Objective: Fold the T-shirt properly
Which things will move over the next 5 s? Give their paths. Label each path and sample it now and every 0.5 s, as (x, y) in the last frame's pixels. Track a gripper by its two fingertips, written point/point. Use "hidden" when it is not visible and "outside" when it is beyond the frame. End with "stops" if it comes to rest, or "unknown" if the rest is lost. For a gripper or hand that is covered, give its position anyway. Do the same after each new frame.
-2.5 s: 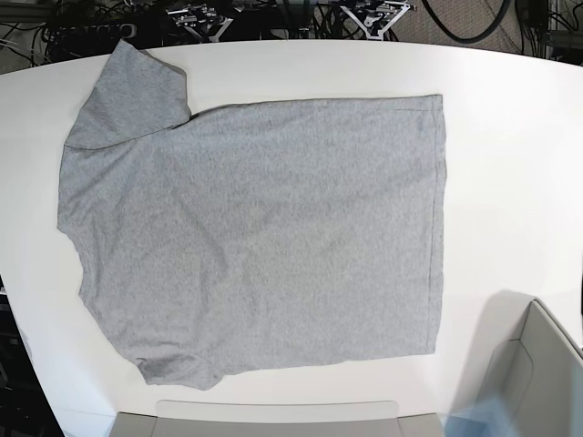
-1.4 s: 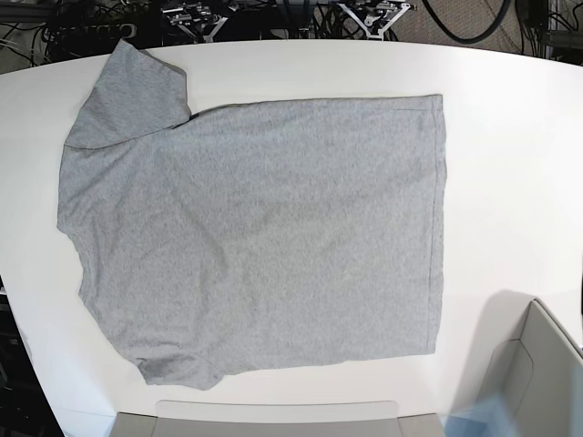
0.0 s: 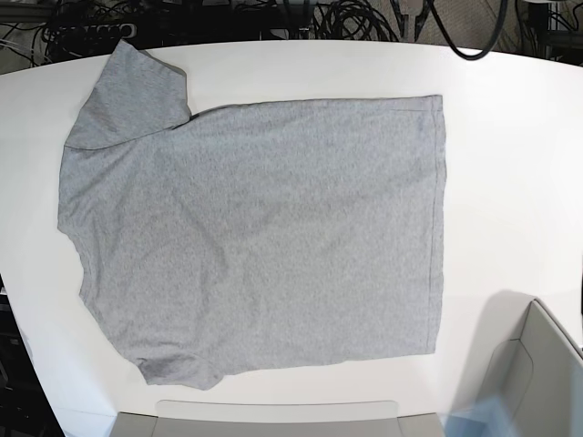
grey T-shirt: (251, 227) (251, 227) (251, 227) (251, 227) (252, 228) (252, 228) (252, 228) (254, 224) (259, 215) (263, 209) (265, 207)
robot's left gripper: (410, 22)/(402, 21) (410, 21)/(402, 20) (409, 22)/(401, 21) (411, 27)/(402, 26) (417, 68)/(396, 68) (436, 83)/(422, 90) (429, 94)/(415, 99) (403, 106)/(402, 106) (418, 77)/(418, 77) (413, 82)/(412, 82) (412, 80)/(411, 81)
robot's right gripper: (145, 7)/(131, 7) (84, 74)/(66, 70) (99, 90)/(83, 83) (148, 90)/(134, 85) (135, 89)/(121, 84) (120, 85)/(106, 80) (121, 86)/(106, 80) (114, 92)/(113, 92) (76, 94)/(76, 94) (87, 88)/(74, 85) (106, 71)/(84, 66)

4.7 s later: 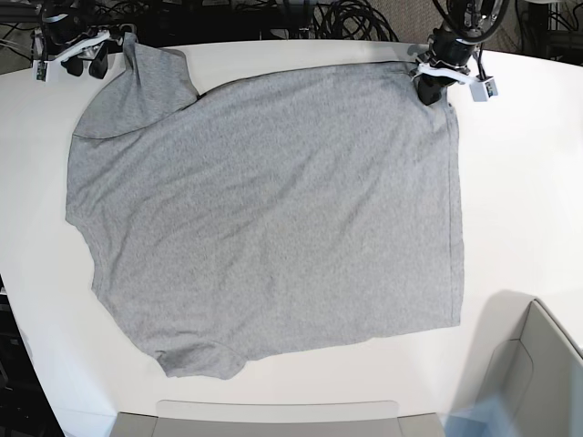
grey T-shirt: (265, 207) (265, 207) (265, 207) (265, 207) (266, 207) (250, 195) (250, 206) (255, 230) (261, 243) (262, 247) (262, 249)
robot's left gripper: (413, 81)/(412, 81) (412, 80)/(411, 80) (407, 78)/(406, 78) (403, 76)/(403, 77) (403, 82)/(402, 82) (398, 85)/(397, 86) (394, 119)/(393, 119) (414, 166)/(413, 166) (422, 184)/(421, 184) (424, 214)/(423, 214) (428, 221)/(427, 222)
robot's right gripper: (97, 75)/(78, 71) (113, 74)/(92, 68) (118, 87)/(95, 84) (132, 81)/(110, 76) (135, 85)/(134, 85) (90, 86)/(88, 86) (67, 120)/(65, 120) (67, 169)/(65, 169) (82, 211)/(81, 211) (102, 238)/(100, 239) (117, 244)/(116, 244)

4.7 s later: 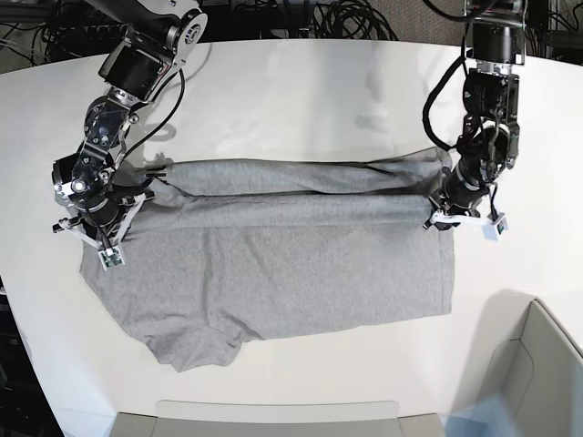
grey T-shirt: (262, 249) (262, 249) (262, 249) (259, 251) (258, 251) (259, 251) (262, 234) (268, 207) (274, 179) (275, 170) (274, 166)
robot's left gripper: (427, 222)/(426, 223) (433, 219)/(422, 227) (415, 191)/(410, 193) (414, 168)/(412, 169) (429, 172)/(427, 173) (383, 194)/(383, 194) (393, 148)/(392, 148) (406, 102)/(406, 102) (409, 77)/(409, 77) (409, 80)/(409, 80) (409, 110)/(409, 110)
robot's right gripper: (113, 236)/(112, 236) (121, 243)/(105, 247) (118, 213)/(98, 217) (107, 200)/(91, 204) (91, 221)/(76, 225) (114, 211)/(114, 211) (121, 180)/(121, 180) (129, 129)/(129, 129) (128, 111)/(128, 111) (108, 142)/(108, 142) (97, 229)/(80, 233)

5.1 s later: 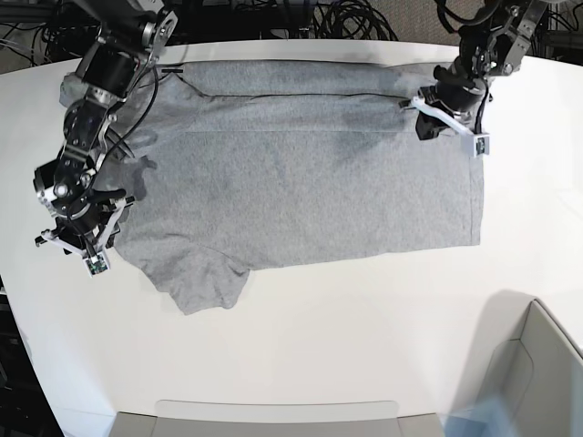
robot's left gripper: (406, 121)/(406, 121) (363, 130)/(363, 130) (363, 139)/(363, 139) (360, 138)/(360, 138) (360, 138)/(360, 138) (360, 138)/(360, 138) (391, 193)/(379, 195) (468, 239)/(453, 239) (471, 223)/(455, 221) (430, 231)/(419, 227) (443, 228)/(441, 228)
robot's right gripper: (102, 243)/(87, 247) (141, 241)/(129, 247) (136, 220)/(124, 227) (140, 300)/(114, 311) (160, 281)/(136, 285) (176, 269)/(154, 272) (203, 264)/(182, 271) (203, 263)/(182, 270) (202, 263)/(181, 271) (202, 264)/(182, 271) (191, 296)/(189, 297)

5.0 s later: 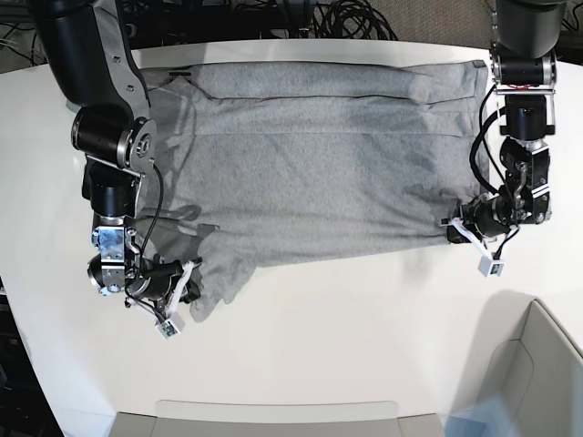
grey T-shirt: (277, 166) (273, 168) (265, 151) (257, 134) (254, 125) (252, 120) (252, 120) (251, 119) (251, 119) (252, 124) (252, 128)
robot's left gripper: (443, 228)/(441, 228) (448, 219)/(447, 219) (454, 191)/(452, 190) (450, 156)/(448, 155) (444, 134)/(443, 132) (441, 124)/(439, 122) (445, 117)/(434, 109) (481, 122)/(456, 110) (492, 129)/(463, 118) (457, 118)/(433, 111) (439, 117)/(428, 113)
robot's right gripper: (191, 296)/(189, 297) (172, 304)/(170, 305) (145, 273)/(143, 274) (130, 227)/(128, 228) (130, 184)/(128, 185) (93, 155)/(91, 155) (95, 153)/(93, 154) (101, 150)/(81, 156) (108, 152)/(86, 159) (109, 154)/(88, 161) (109, 158)/(87, 165)

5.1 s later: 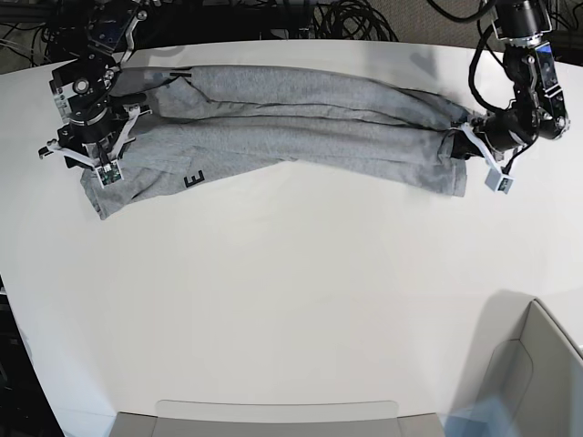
grey T-shirt: (252, 128) (270, 130) (287, 131) (297, 132) (292, 134) (282, 133) (277, 132) stops
robot's left gripper: (429, 116)/(426, 115) (438, 118)/(436, 118) (498, 139)/(497, 138) (528, 137)/(526, 137) (473, 146)/(470, 145) (380, 132)/(378, 132) (333, 121)/(330, 121) (302, 137)/(286, 133) (380, 156)/(380, 156) (371, 120)/(371, 120) (289, 78)/(289, 78)
robot's right gripper: (109, 158)/(87, 164) (108, 157)/(86, 163) (116, 166)/(94, 172) (91, 191)/(68, 193) (89, 194)/(65, 196) (94, 190)/(71, 192) stops

